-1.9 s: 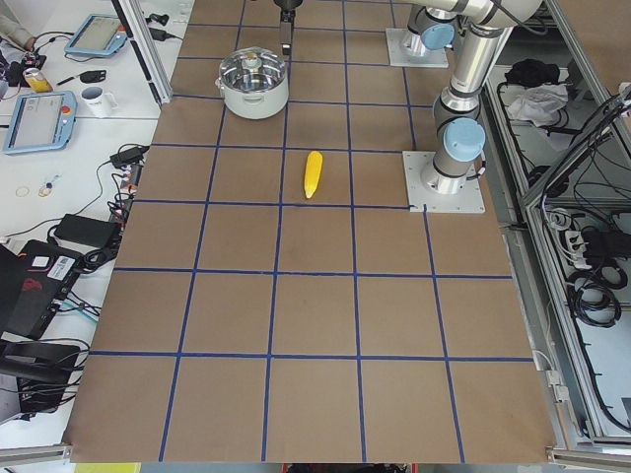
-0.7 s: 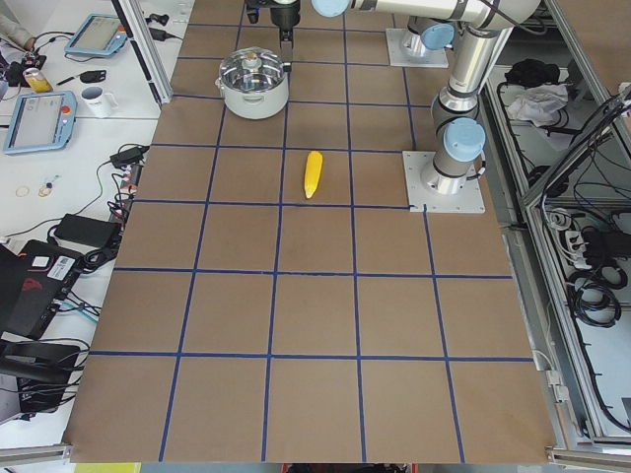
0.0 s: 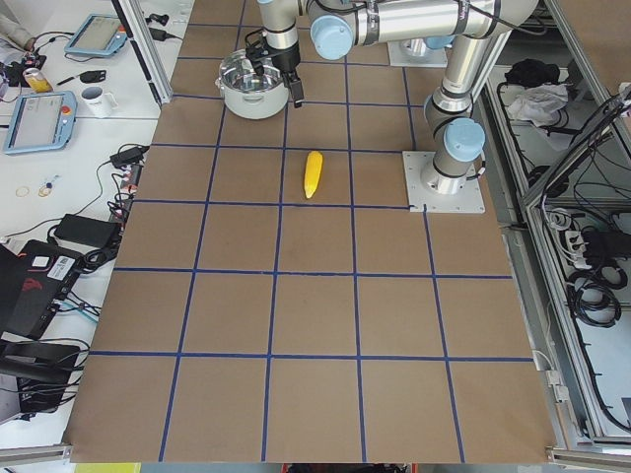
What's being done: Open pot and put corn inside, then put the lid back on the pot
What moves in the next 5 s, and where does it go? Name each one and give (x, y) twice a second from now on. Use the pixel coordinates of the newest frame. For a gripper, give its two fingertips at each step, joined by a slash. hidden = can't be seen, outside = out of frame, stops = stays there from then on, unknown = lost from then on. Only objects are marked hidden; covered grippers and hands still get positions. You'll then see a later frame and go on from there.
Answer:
yellow corn cob: (313, 173) (313, 173) (313, 173) (313, 173) (313, 173) (313, 173) (315, 175) (319, 177) (320, 177) (311, 167) (296, 150)
glass pot lid: (252, 68) (252, 68) (252, 68) (252, 68) (252, 68) (252, 68) (255, 56) (261, 20) hidden hidden hidden
robot's left gripper: (300, 108)/(289, 89) (307, 115)/(291, 100) (316, 133)/(290, 128) (321, 144)/(295, 141) (326, 153)/(300, 151) (331, 165)/(306, 163) (333, 169)/(309, 168) (330, 170)/(306, 169) (331, 172)/(311, 171) (330, 168)/(318, 168) (305, 141)/(293, 142)
robot's right gripper: (263, 4)/outside (240, 36)/(239, 23) (239, 54)/(238, 40) (246, 63)/(244, 49) (249, 65)/(248, 55) (249, 64)/(248, 56) (249, 56)/(248, 48) (257, 15)/(257, 8) outside outside outside

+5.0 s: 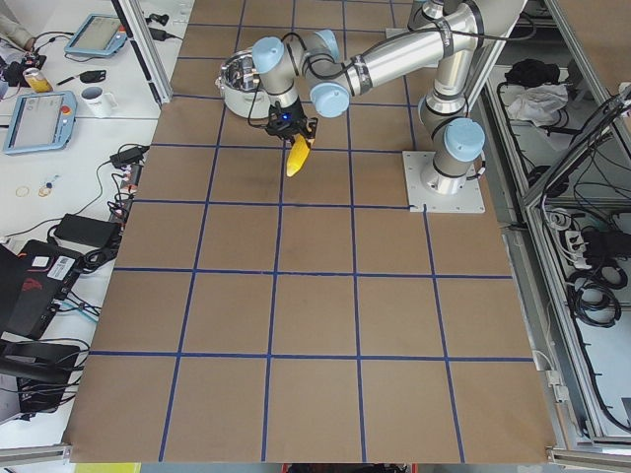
yellow corn cob: (299, 154) (266, 107) (240, 63) (240, 60) (243, 64) (245, 67) (247, 71) (247, 78) stops
robot's left gripper: (308, 145)/(295, 145) (269, 94)/(259, 94) (248, 60)/(238, 60) (245, 55)/(236, 56) (246, 57)/(238, 57) (251, 60)/(242, 61) (251, 64)/(243, 65) (255, 62)/(237, 64) (259, 52)/(234, 53) (264, 57)/(236, 56) (292, 76)/(265, 71)
robot's right gripper: outside outside outside outside outside outside outside outside outside outside (252, 34)/(253, 26)

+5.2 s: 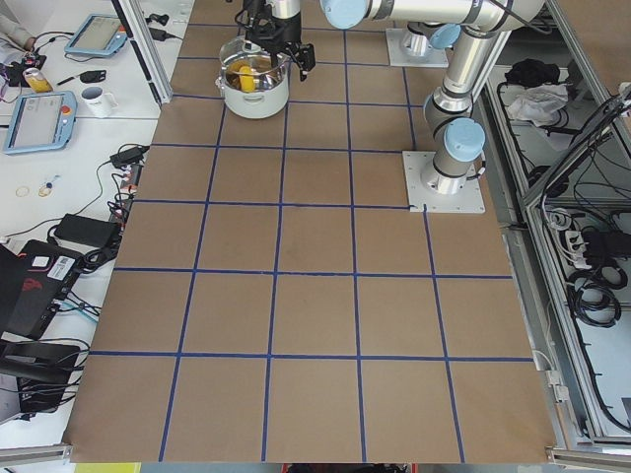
glass pot lid: (252, 54) (252, 59) (252, 63) (252, 66) stops
robot's left gripper: (301, 80)/(274, 70) (303, 83)/(282, 67) (298, 81)/(285, 61) (288, 78)/(282, 57) (285, 73)/(282, 54) (288, 75)/(287, 55) stops
robot's right gripper: (248, 45)/(250, 38) (246, 55)/(248, 48) (247, 59)/(249, 51) (246, 60)/(248, 53) (245, 61)/(247, 54) (247, 64)/(249, 56) (248, 64)/(249, 57) (248, 64)/(250, 56) (249, 65)/(250, 57) (248, 60)/(251, 46) (269, 11)/outside

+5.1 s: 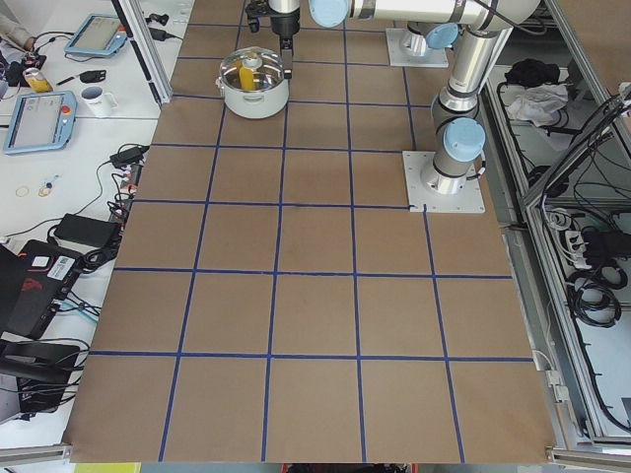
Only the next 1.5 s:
robot's right gripper: (275, 2)/outside outside stops

